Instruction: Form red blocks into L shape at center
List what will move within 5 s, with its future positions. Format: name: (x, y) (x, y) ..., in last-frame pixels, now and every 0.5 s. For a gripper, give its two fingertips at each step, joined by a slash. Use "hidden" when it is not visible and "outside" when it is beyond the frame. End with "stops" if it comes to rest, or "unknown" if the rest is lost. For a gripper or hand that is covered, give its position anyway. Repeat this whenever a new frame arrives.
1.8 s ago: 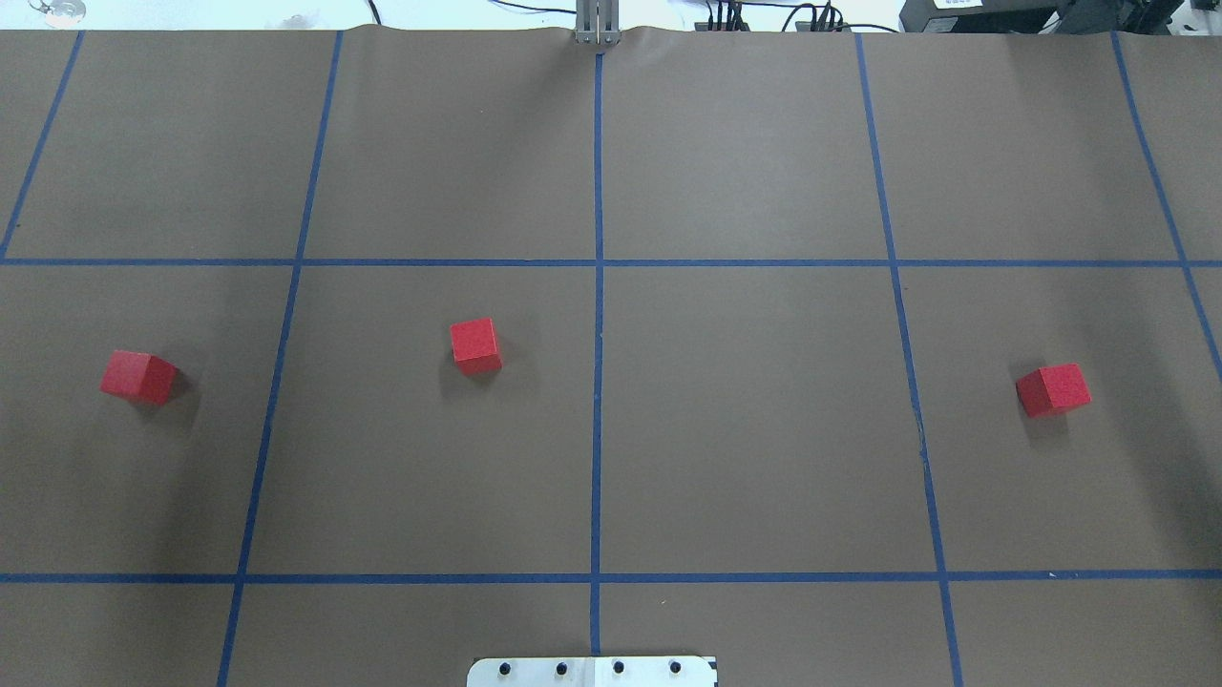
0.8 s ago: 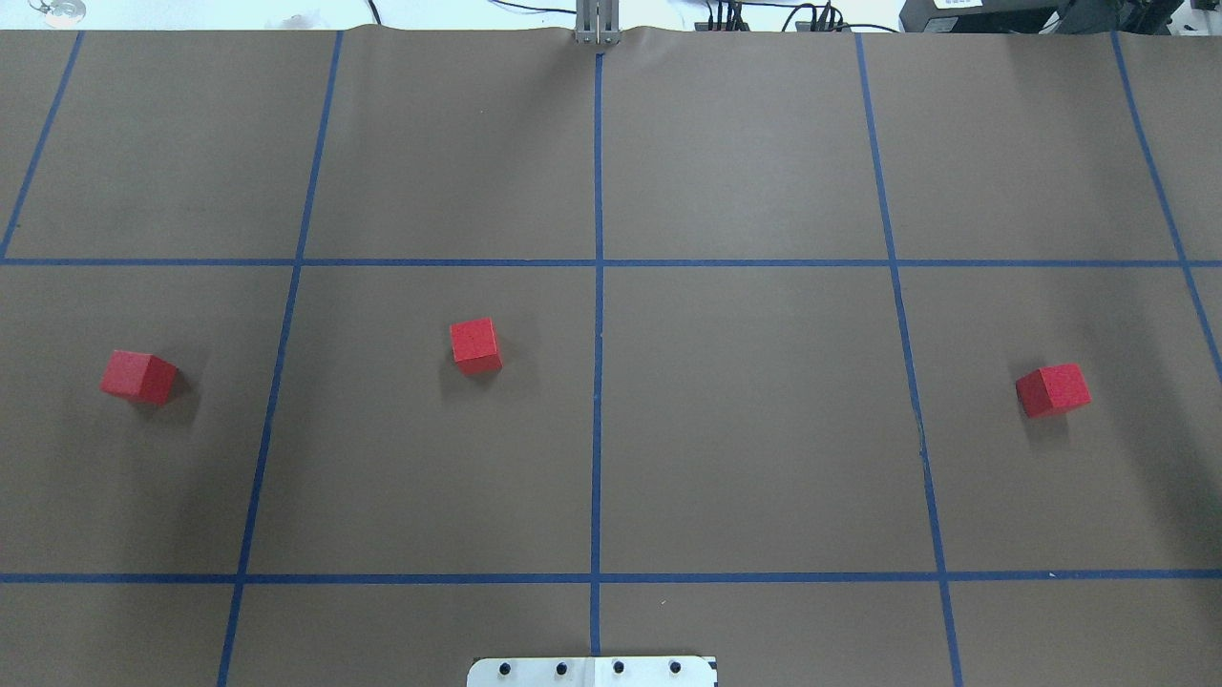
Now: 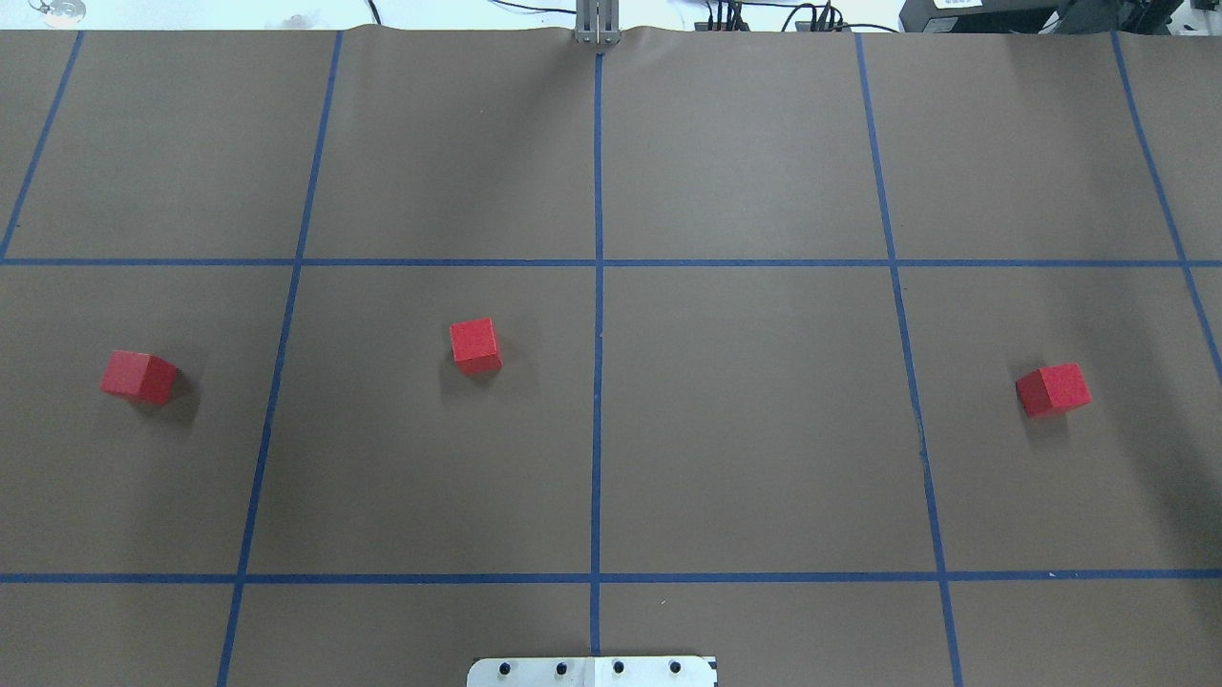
robot's left gripper: outside (105, 185)/(189, 179) (291, 295)/(373, 281) (410, 339)/(486, 325) (434, 342)/(507, 329) (438, 339)/(509, 327) (444, 337)/(513, 325) (450, 337)/(511, 327) (467, 326)/(487, 322) (470, 316)/(473, 316) (435, 321)/(502, 311)

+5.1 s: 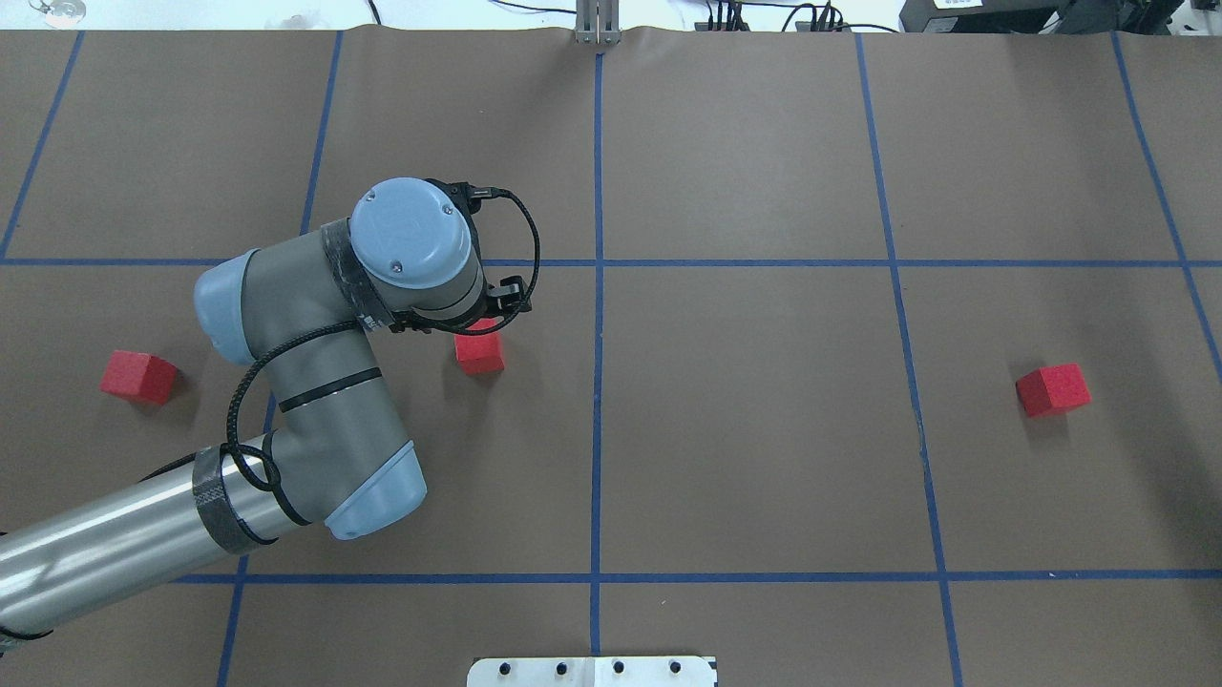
red cube: (479, 347) (478, 347) (479, 345) (497, 313) (535, 278) (579, 263) (584, 268) (590, 271) (594, 274) (597, 279) (599, 286)
robot's left gripper: (432, 324)/(503, 314) (435, 339)/(505, 330) (451, 347)/(500, 340) (461, 320)/(503, 313) (521, 271)/(564, 266) (555, 259)/(596, 259) (567, 267)/(607, 268) (569, 268)/(609, 268) (574, 269)/(613, 269) (575, 276)/(615, 274) (579, 283)/(618, 282)

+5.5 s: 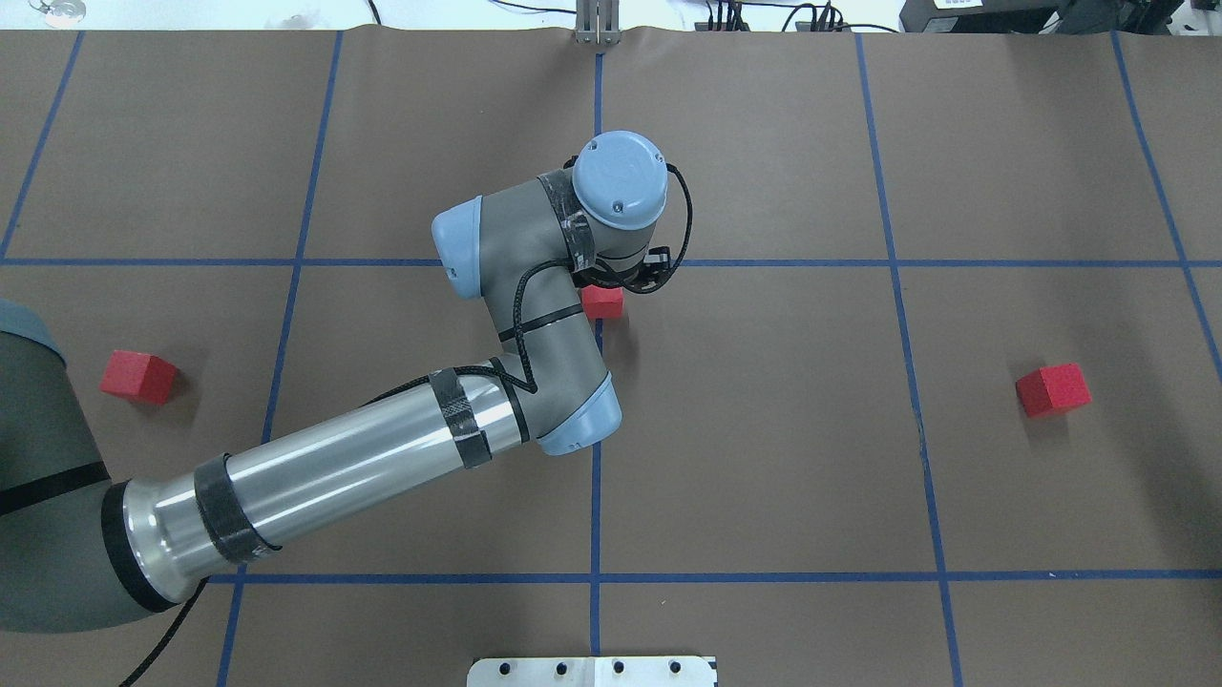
red cube: (1052, 389) (1052, 389) (1052, 389) (1052, 389) (1052, 389) (1052, 389) (1052, 389) (1051, 389) (1041, 382) (960, 324) (800, 343)
robot's left gripper: (574, 288)/(633, 285) (567, 261)/(636, 256) (536, 201)/(610, 191) (522, 178)/(597, 167) (514, 165)/(589, 154) (507, 165)/(582, 157) (502, 165)/(577, 157) (500, 165)/(575, 158) (470, 170)/(547, 165) (283, 187)/(362, 195) (112, 197)/(192, 216)
robot's right gripper: outside outside outside (1165, 323)/outside (1088, 372)/(1152, 353) (1052, 388)/(1115, 370) (1040, 400)/(1102, 382) (1036, 402)/(1084, 387) (1024, 388)/(1059, 377) (950, 329)/(988, 320) (778, 343)/(821, 336)

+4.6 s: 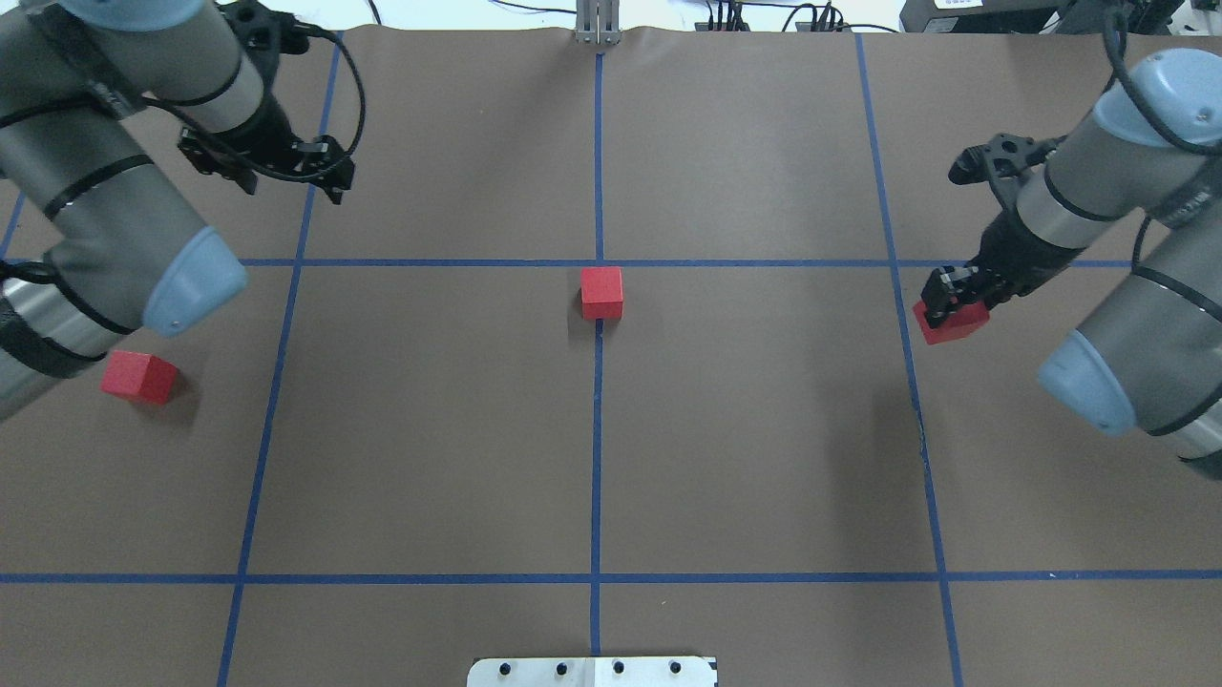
red cube: (951, 317) (780, 346) (686, 368) (621, 369) (603, 360) (605, 347) (603, 338) (599, 330) stops
robot's left gripper: (258, 186)/(337, 196) (100, 199)/(180, 219) (45, 218)/(122, 241) (47, 221)/(122, 245) (49, 220)/(124, 244) (51, 218)/(126, 242) (52, 217)/(127, 241) (53, 217)/(130, 238) stops
robot's right gripper: (931, 324)/(971, 315) (758, 348)/(801, 341) (657, 369)/(701, 363) (588, 375)/(632, 372) (582, 363)/(623, 361) (584, 351)/(625, 349) (590, 337)/(632, 336) (587, 330)/(627, 329) stops

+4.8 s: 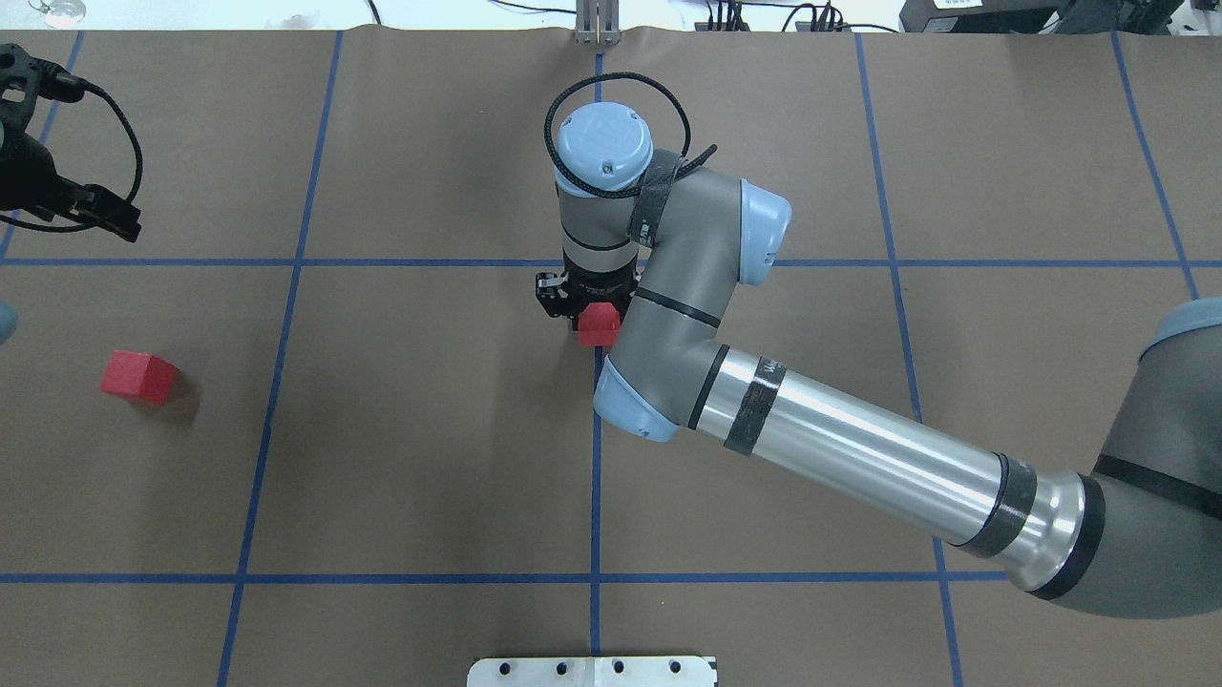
robot's left gripper: (55, 213)/(133, 233) (57, 212)/(134, 232) (58, 210)/(135, 231) (59, 210)/(136, 230) (60, 209)/(137, 230) (58, 210)/(136, 229) (39, 233)/(120, 245) (80, 290)/(156, 297) (88, 327)/(161, 336) (96, 345)/(168, 355) (98, 354)/(170, 364)
robot's right gripper: (579, 325)/(620, 324) (583, 324)/(623, 323) (584, 323)/(624, 322) (589, 322)/(629, 320) (585, 320)/(632, 318) (575, 296)/(644, 295) (592, 230)/(665, 234) (639, 209)/(713, 215) (666, 214)/(739, 219) (675, 219)/(747, 224) (677, 220)/(749, 225)

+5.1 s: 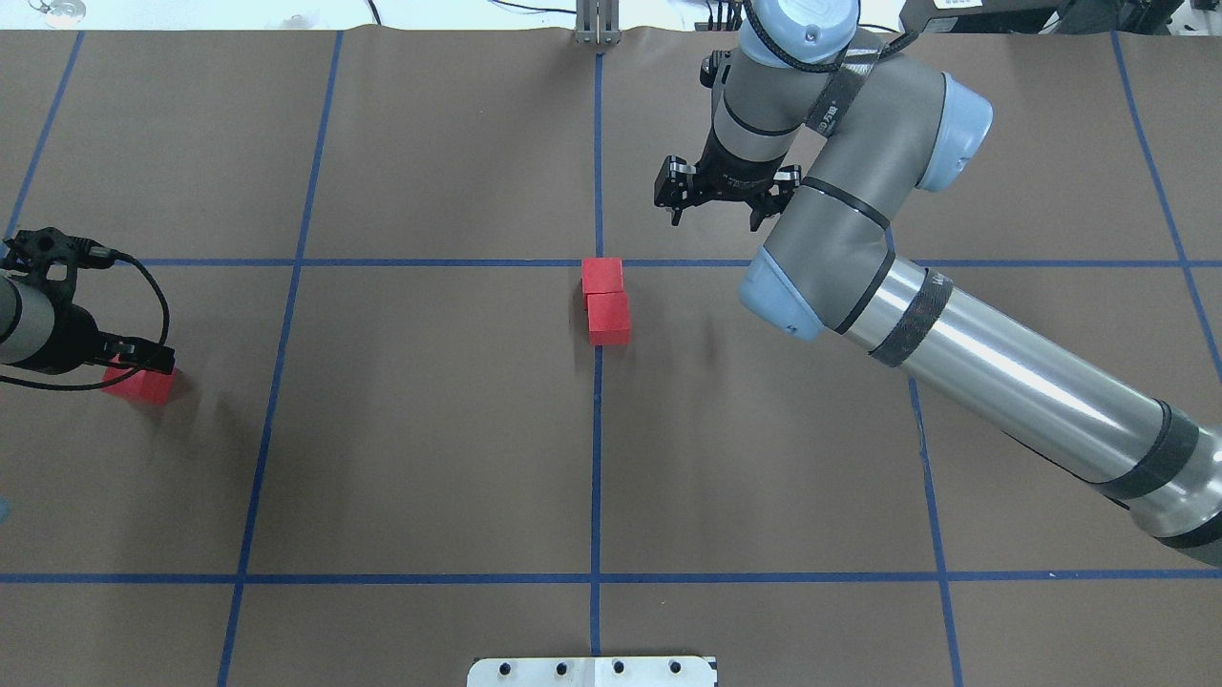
red cube: (139, 376) (139, 377) (141, 378) (145, 378) (148, 378) (152, 376) (155, 376) (161, 376) (169, 372) (191, 359) (237, 328)
robot's left gripper: (98, 356)/(169, 365) (100, 364)/(169, 373) (108, 371)/(169, 379) (126, 372)/(167, 378) (129, 371)/(171, 377) (130, 368)/(177, 375) (136, 364)/(183, 371) (143, 361)/(190, 368) (153, 356)/(198, 362) (175, 342)/(216, 348) (249, 295)/(295, 296)
robot's right gripper: (678, 220)/(749, 225) (679, 220)/(750, 225) (682, 219)/(753, 224) (691, 213)/(762, 218) (693, 210)/(765, 216) (694, 210)/(766, 216) (695, 210)/(766, 216) (697, 213)/(768, 218) (700, 215)/(771, 220) stops

